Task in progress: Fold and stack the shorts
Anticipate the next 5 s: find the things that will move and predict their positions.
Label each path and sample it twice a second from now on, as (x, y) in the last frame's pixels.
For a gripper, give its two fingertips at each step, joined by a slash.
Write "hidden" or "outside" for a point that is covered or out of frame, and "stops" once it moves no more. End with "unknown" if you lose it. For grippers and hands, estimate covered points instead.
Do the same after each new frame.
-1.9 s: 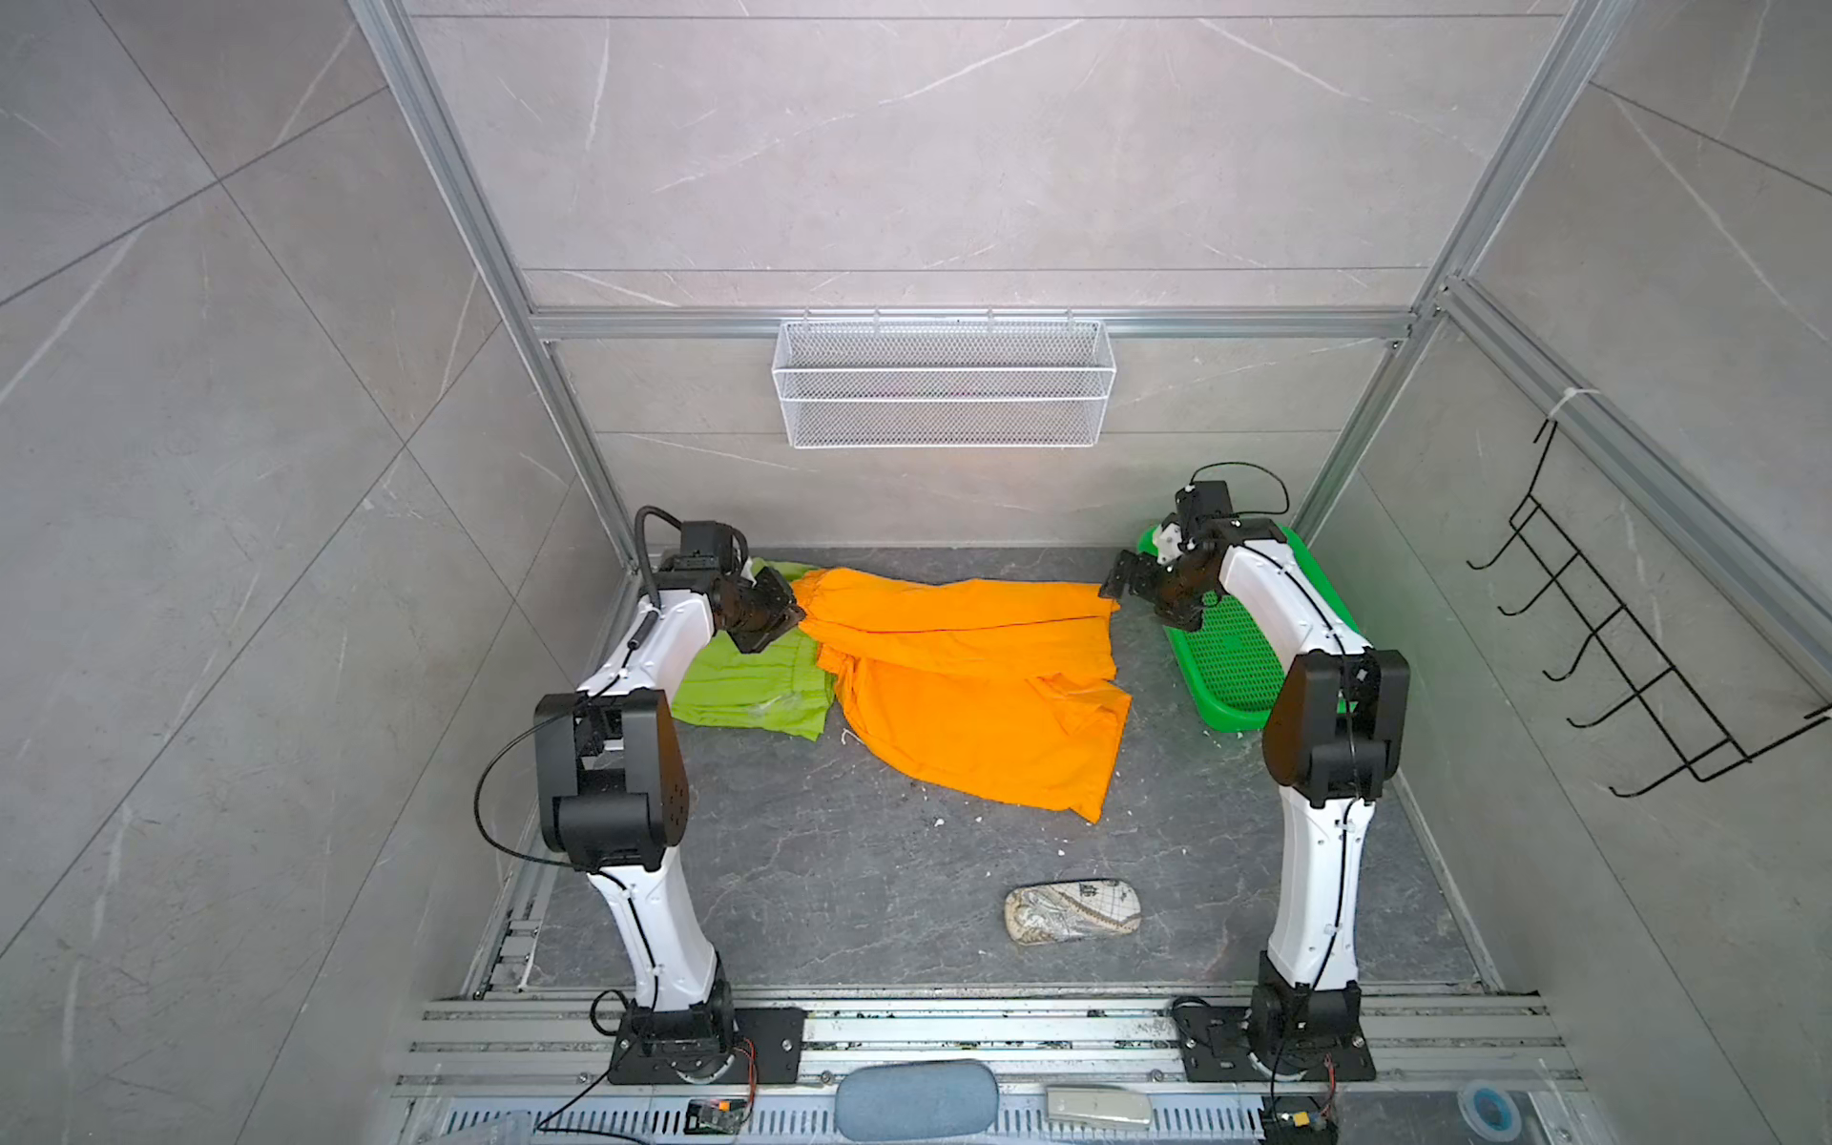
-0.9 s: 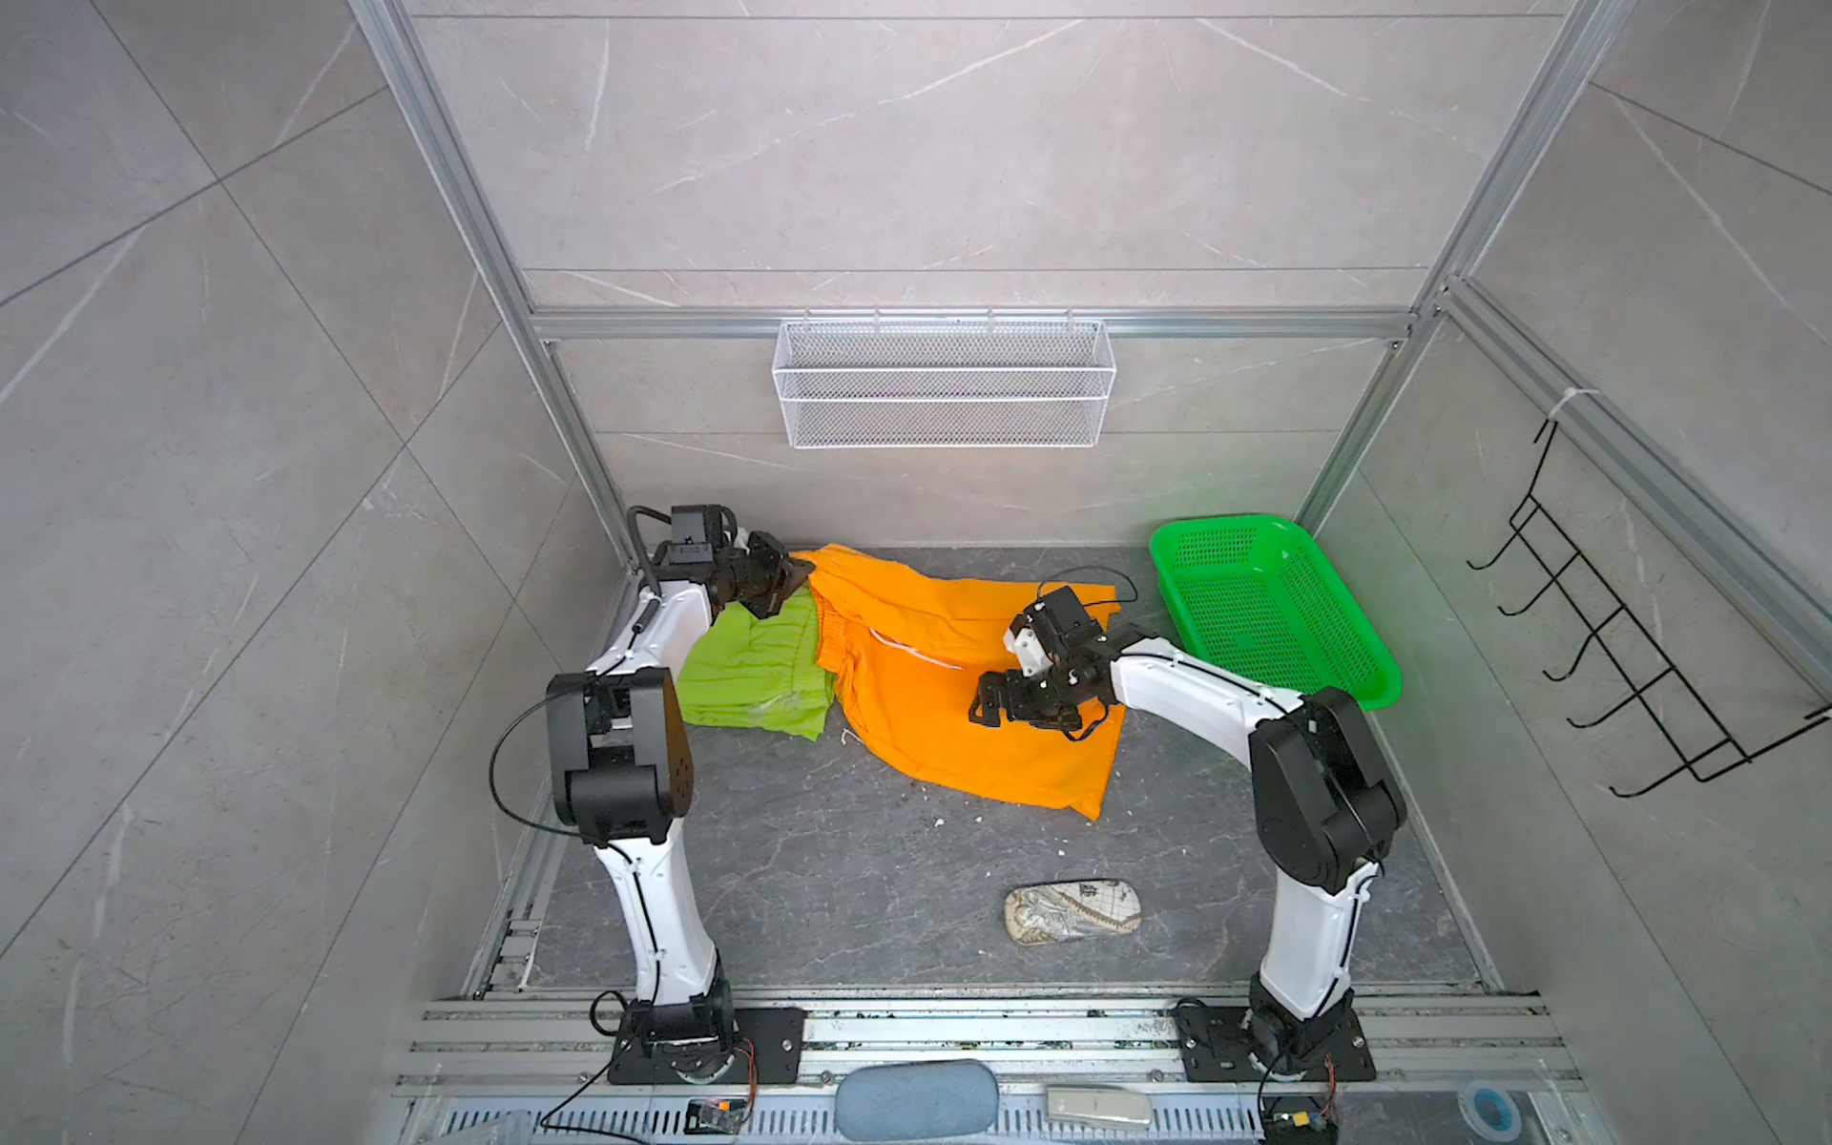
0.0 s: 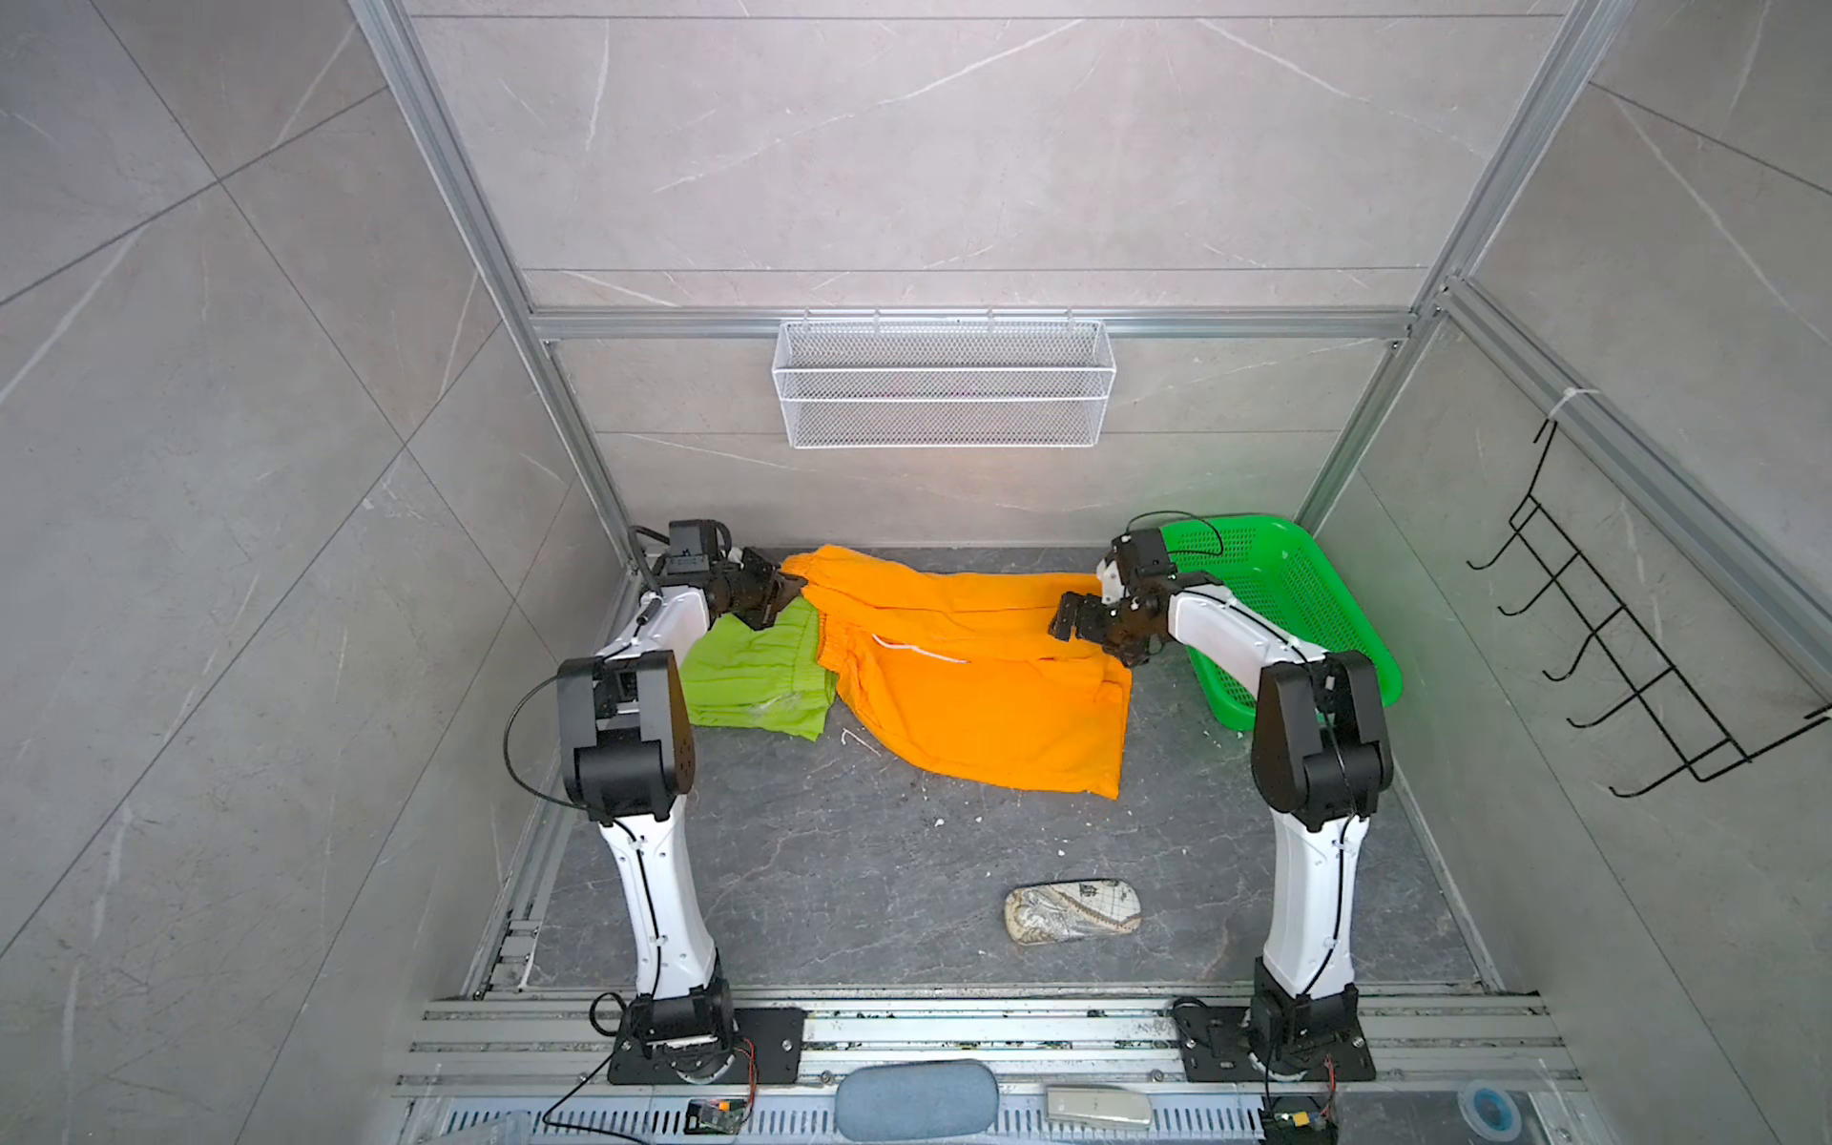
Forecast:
robot's left gripper: (804, 583)/(805, 581) (807, 571)/(807, 569) (807, 574)/(808, 572) (811, 597)/(811, 595) (816, 604)/(817, 602) stops
robot's right gripper: (1049, 631)/(1105, 648) (1059, 631)/(1112, 648) (1077, 640)/(1085, 643) (1072, 527)/(1088, 535) (1065, 541)/(1118, 564) (1085, 662)/(1131, 679) (1073, 683)/(1091, 692) (1083, 679)/(1103, 688) (1097, 687)/(1116, 696) (1114, 637)/(1117, 639) (1133, 644)/(1135, 645)

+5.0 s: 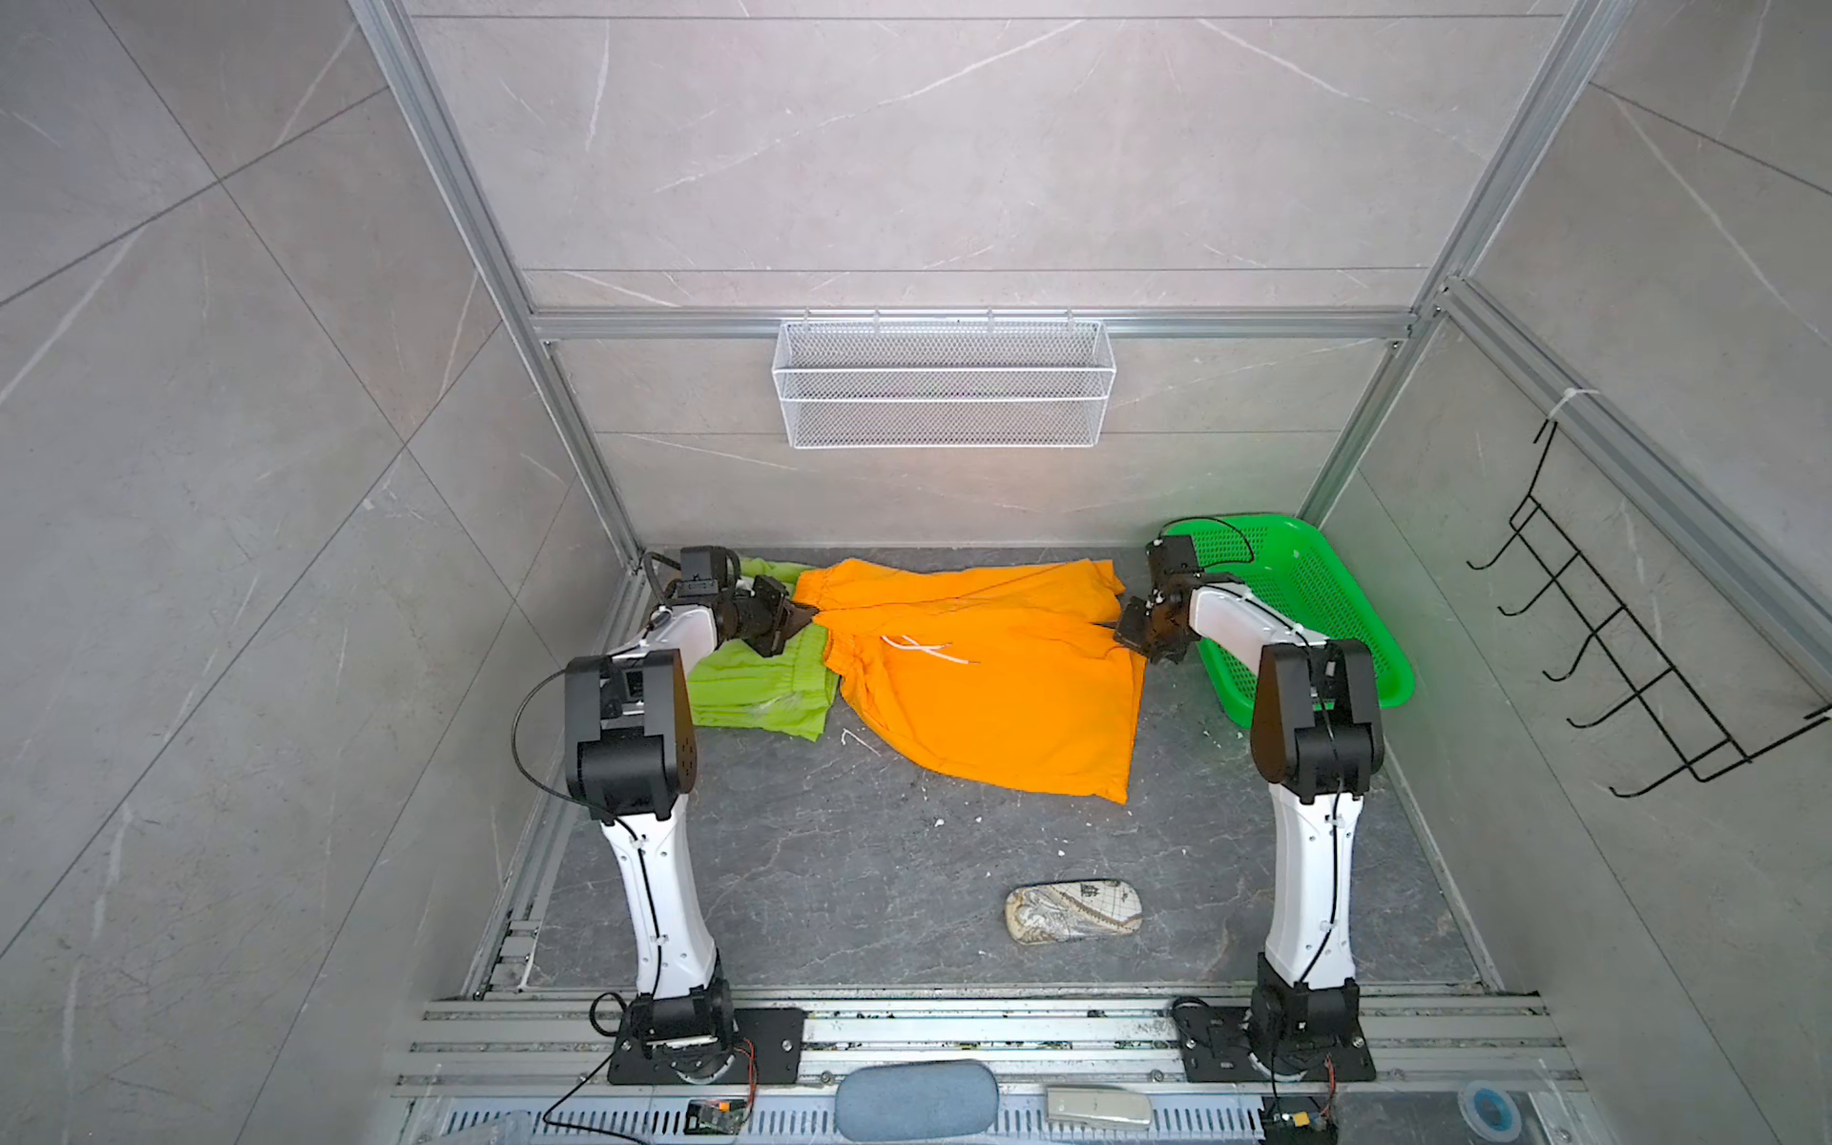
orange shorts: (985, 667) (988, 667) (988, 667) (988, 667) (988, 667) (991, 678) (1008, 704) (1008, 709) (1012, 708) stops
robot's left gripper: (816, 613)/(816, 611) (815, 613)/(815, 611) (815, 613)/(816, 611) (815, 610)/(815, 609) (815, 614)/(816, 612) (831, 563)/(832, 561) (851, 666)/(854, 661) (841, 683)/(848, 673) (852, 669)/(859, 659) (850, 676)/(851, 674) (834, 697)/(849, 677)
robot's right gripper: (1133, 644)/(1135, 645) (1121, 628)/(1155, 643) (1084, 554)/(1134, 581) (1074, 581)/(1111, 600) (1089, 587)/(1094, 589) (1133, 524)/(1136, 525) (1119, 738)/(1122, 740) (1127, 796)/(1130, 798) (1142, 657)/(1145, 658) (1144, 819)/(1147, 821) (1132, 816)/(1148, 824)

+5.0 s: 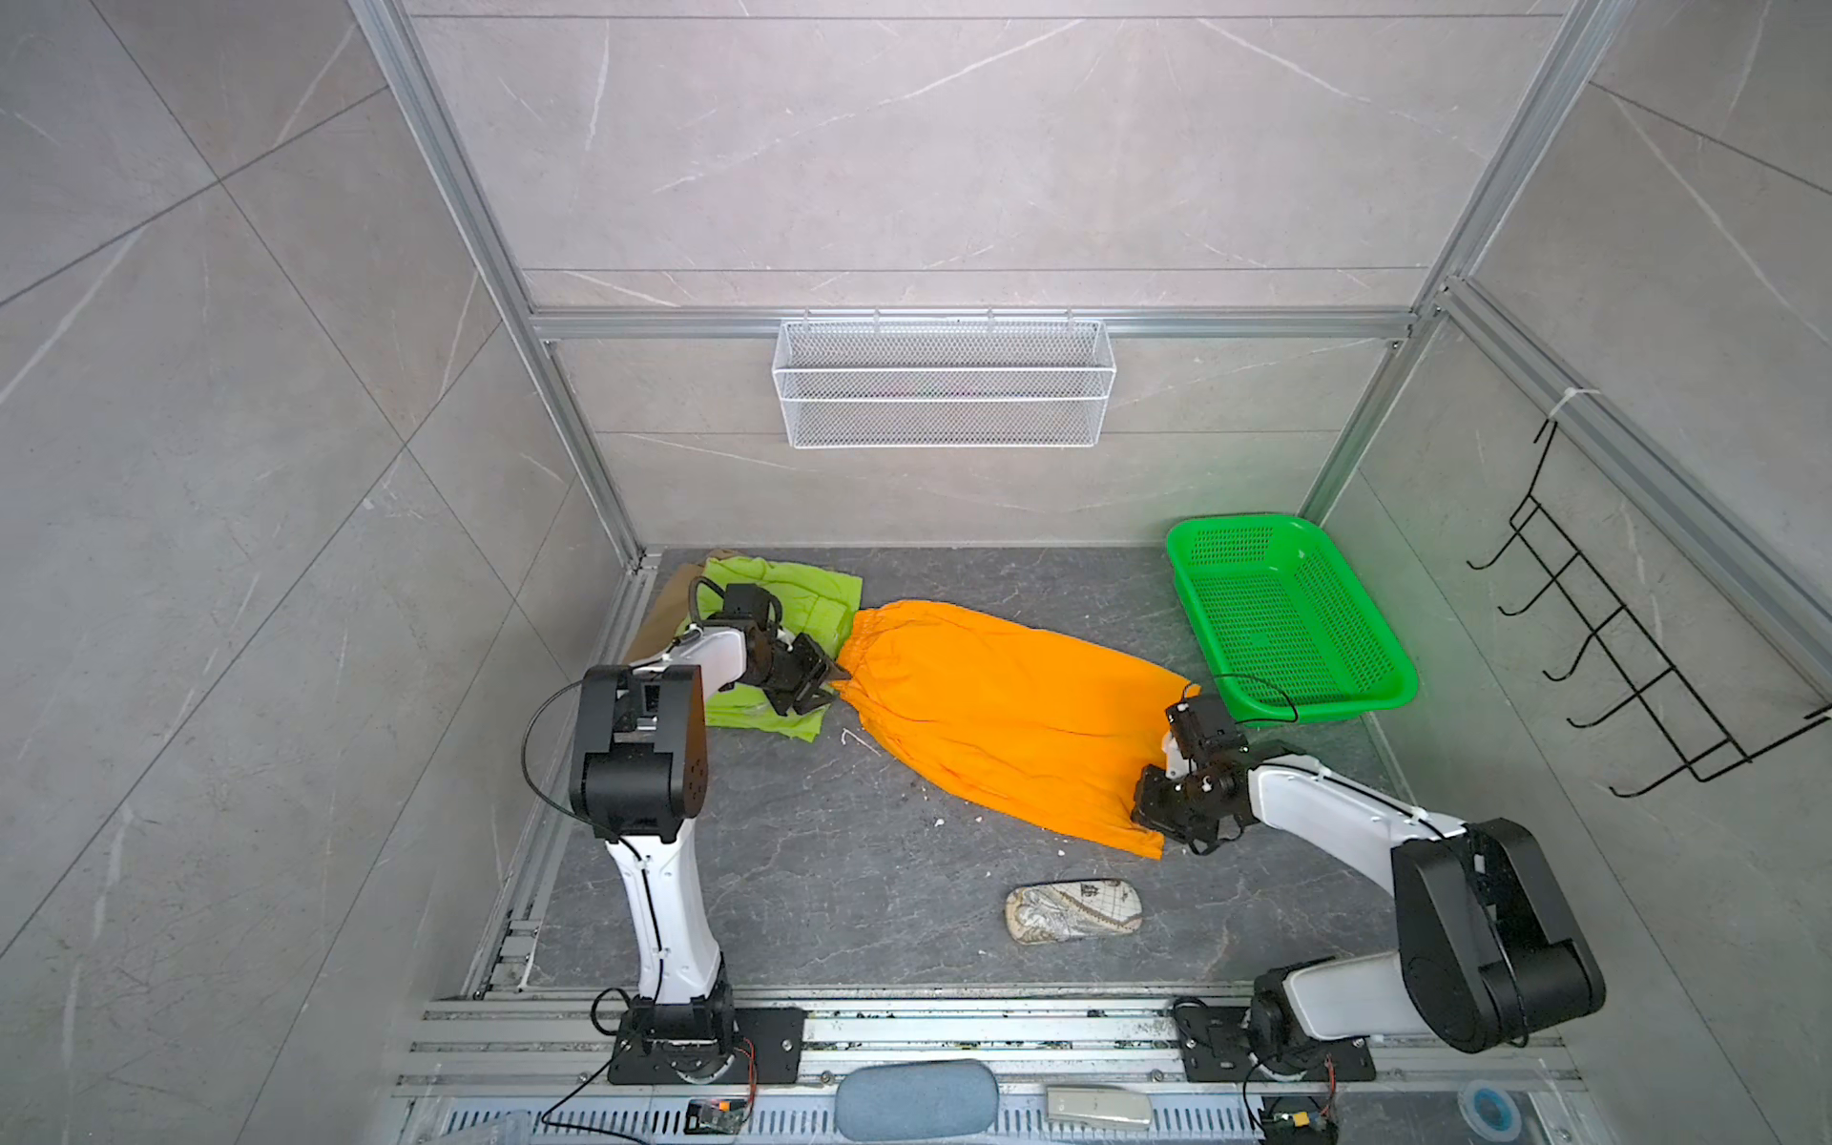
orange shorts: (1016, 721) (1013, 721) (1011, 719) (1011, 715) (1012, 713) (1021, 713) (1030, 713) (1012, 715) (981, 710) (995, 743) (999, 740)
robot's left gripper: (834, 697)/(849, 677) (848, 623)/(890, 583) (911, 724)/(954, 686) (905, 759)/(955, 724) (823, 700)/(881, 671) (828, 727)/(882, 701) (864, 736)/(890, 726) (858, 710)/(862, 709) (909, 615)/(914, 616) (977, 720)/(1039, 733) (892, 717)/(953, 699)
robot's right gripper: (1132, 816)/(1148, 824) (1108, 722)/(1170, 750) (1099, 772)/(1148, 813) (1103, 735)/(1152, 773) (1123, 737)/(1181, 770) (1123, 742)/(1182, 775) (1123, 744)/(1182, 777) (1122, 748)/(1180, 782) (1043, 749)/(1101, 773) (1058, 755)/(1114, 785) (1074, 755)/(1128, 789)

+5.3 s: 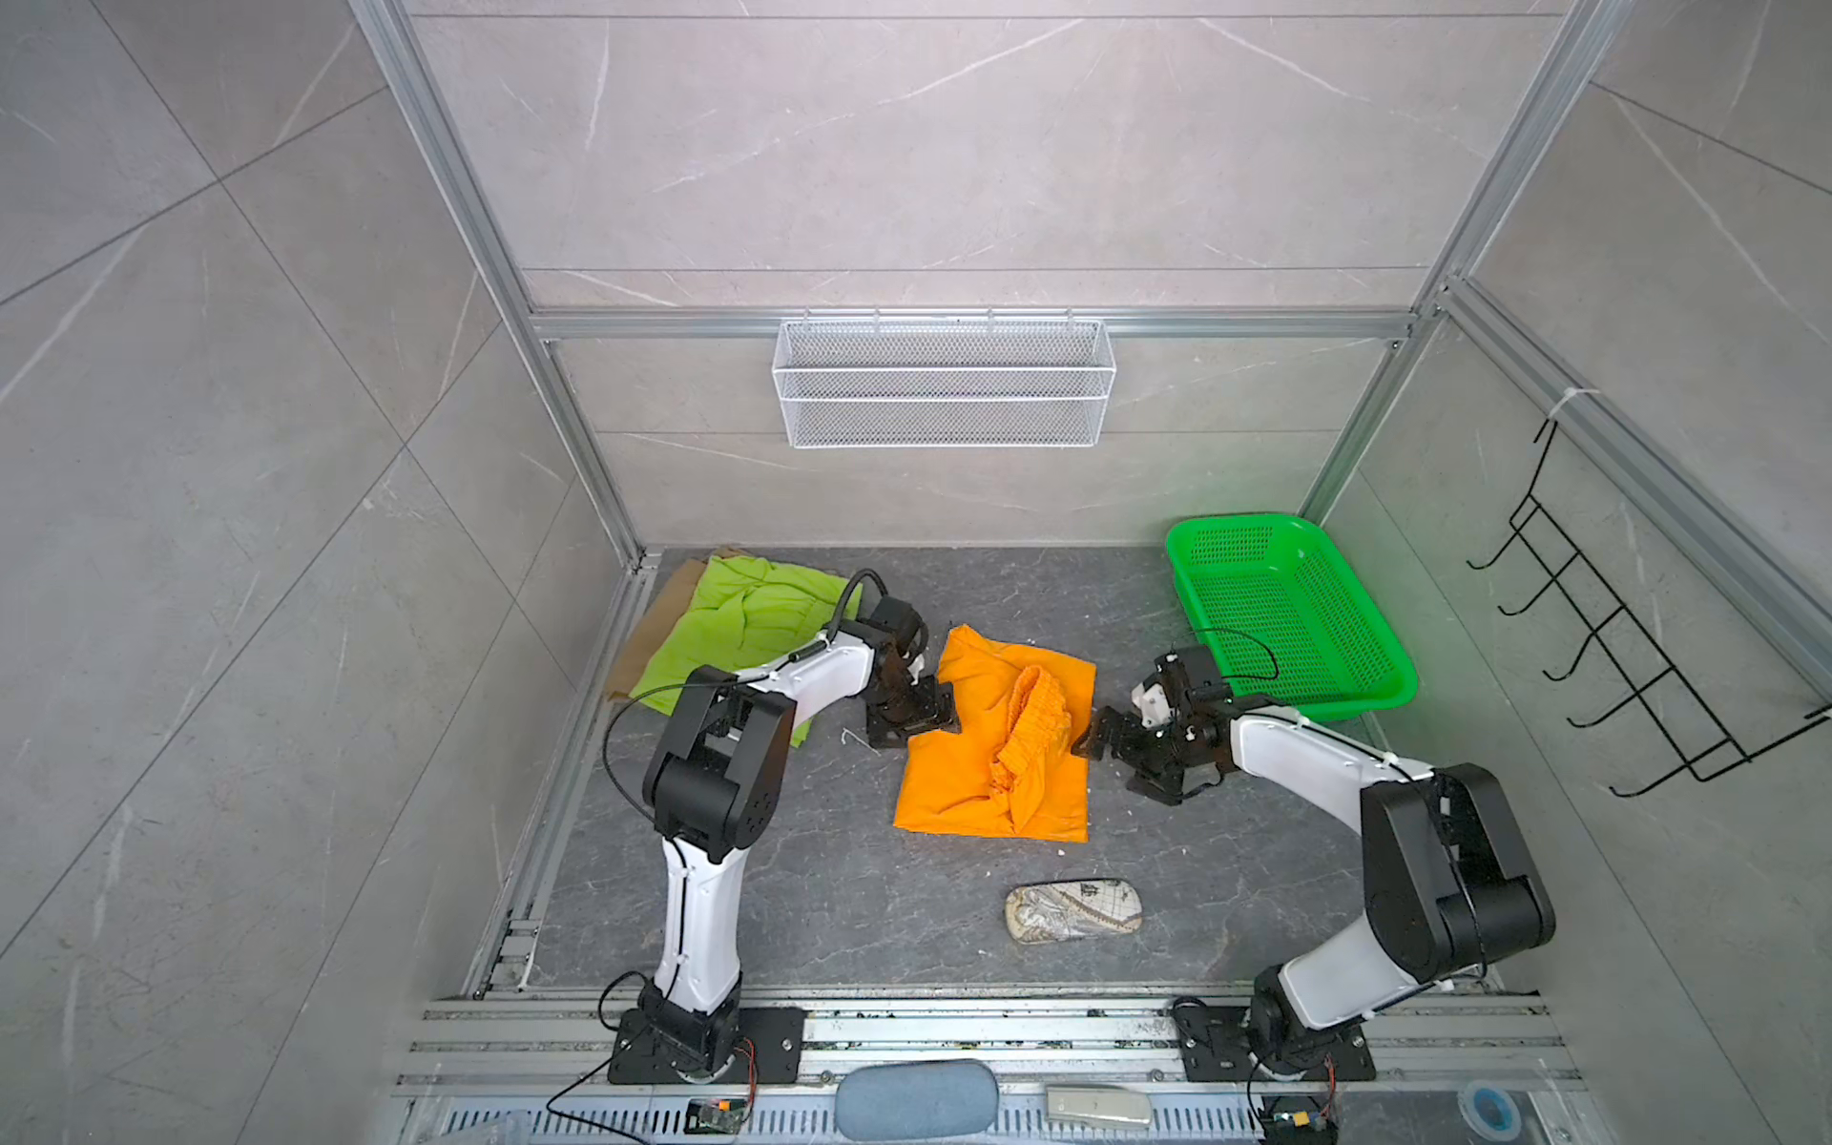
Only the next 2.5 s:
orange shorts: (1002, 739) (958, 673) (871, 640) (804, 648) (764, 650) (764, 650)
robot's left gripper: (910, 745)/(960, 730) (939, 652)/(940, 652) (840, 609)/(842, 609) (686, 609)/(696, 604) (637, 667)/(703, 644) (675, 761)/(744, 738)
robot's right gripper: (1073, 751)/(1127, 785) (1079, 746)/(1131, 782) (1075, 741)/(1126, 777) (1072, 733)/(1123, 765) (1153, 712)/(1224, 737) (1194, 748)/(1271, 763)

